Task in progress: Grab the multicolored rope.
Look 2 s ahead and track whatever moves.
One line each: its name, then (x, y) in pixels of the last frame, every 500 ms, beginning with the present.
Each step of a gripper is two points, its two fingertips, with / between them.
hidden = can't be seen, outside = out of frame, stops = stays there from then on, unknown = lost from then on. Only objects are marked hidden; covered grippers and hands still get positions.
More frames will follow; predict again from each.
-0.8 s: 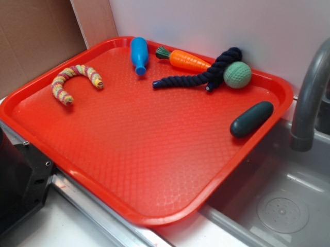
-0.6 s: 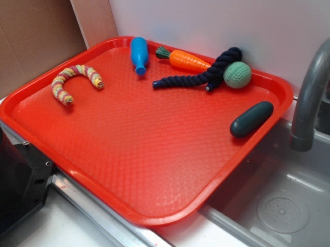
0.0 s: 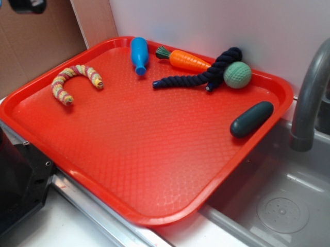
multicolored rope: (74, 81) (74, 81) (74, 81) (73, 82) (64, 86)
robot gripper: (0, 23)/(26, 11) (17, 51)/(59, 37) (32, 77)/(73, 67) (36, 93)/(73, 86) (26, 104)/(55, 101)

